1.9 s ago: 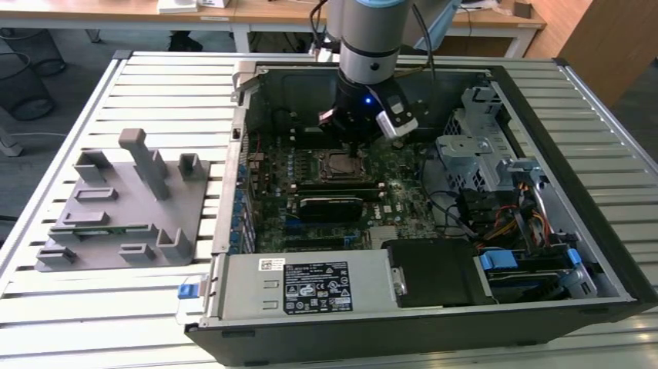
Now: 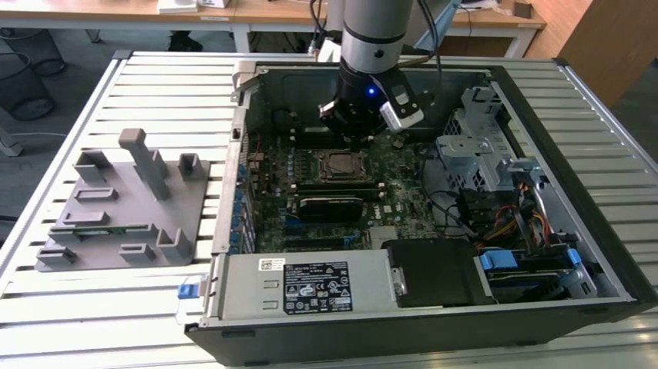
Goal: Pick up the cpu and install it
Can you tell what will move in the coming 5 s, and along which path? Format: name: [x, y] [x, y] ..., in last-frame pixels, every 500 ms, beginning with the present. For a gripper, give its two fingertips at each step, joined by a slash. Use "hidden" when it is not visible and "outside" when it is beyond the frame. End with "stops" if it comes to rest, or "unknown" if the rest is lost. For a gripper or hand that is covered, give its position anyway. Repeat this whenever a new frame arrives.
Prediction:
gripper: [352, 159]/[352, 159] [352, 159]/[352, 159] [353, 162]/[353, 162] [354, 166]/[353, 166] [351, 166]/[351, 166] [350, 168]/[350, 168] [351, 173]/[351, 173] [349, 176]/[349, 176] [347, 176]/[347, 176] [345, 178]/[344, 178] [341, 179]/[340, 179]

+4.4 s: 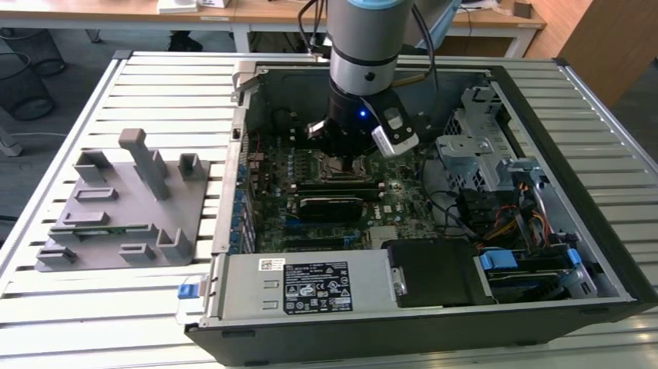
gripper: [346, 178]/[345, 178] [341, 179]/[341, 179] [339, 180]/[338, 180] [337, 183]/[337, 183] [337, 184]/[337, 184] [336, 185]/[336, 185] [334, 186]/[334, 186] [333, 189]/[333, 189] [332, 190]/[332, 190] stops

